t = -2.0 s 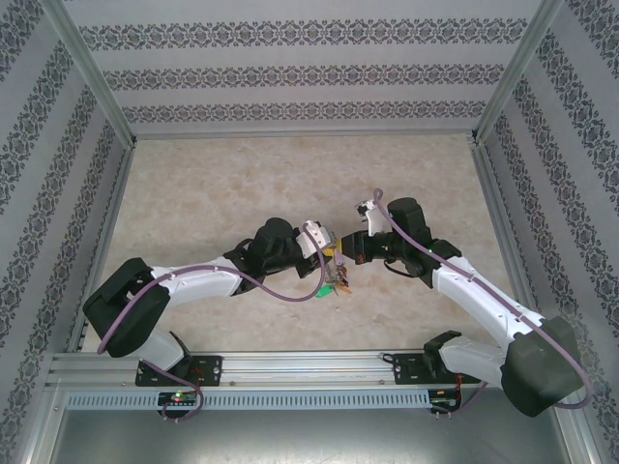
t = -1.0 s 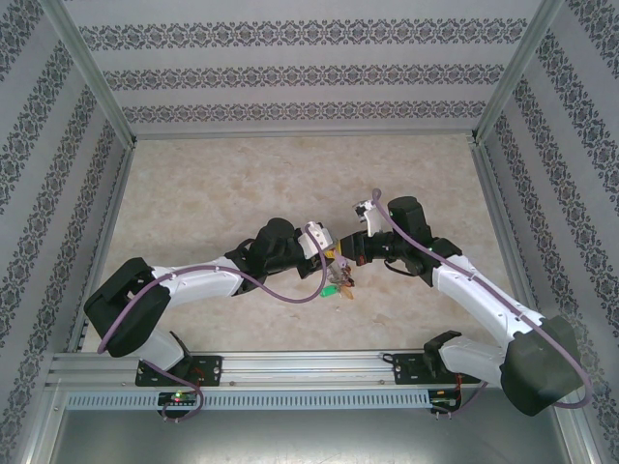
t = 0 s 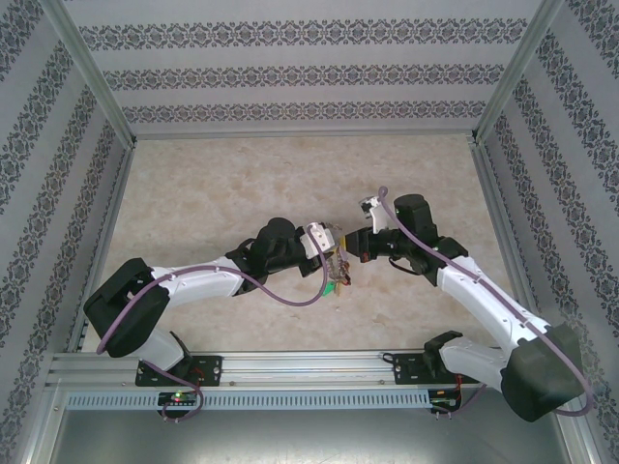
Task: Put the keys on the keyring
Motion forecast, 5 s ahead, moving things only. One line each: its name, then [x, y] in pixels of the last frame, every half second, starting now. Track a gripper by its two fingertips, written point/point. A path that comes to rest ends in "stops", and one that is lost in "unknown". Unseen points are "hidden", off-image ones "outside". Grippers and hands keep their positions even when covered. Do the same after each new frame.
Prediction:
robot's left gripper: [335, 245]/[335, 245] [336, 245]/[336, 245] [335, 243]/[338, 248] [334, 243]/[337, 250] [332, 240]/[336, 249] [327, 242]/[331, 252] [334, 250]/[339, 259] [331, 241]/[336, 247] [330, 240]/[334, 245] [333, 245]/[337, 252] [334, 246]/[338, 253]

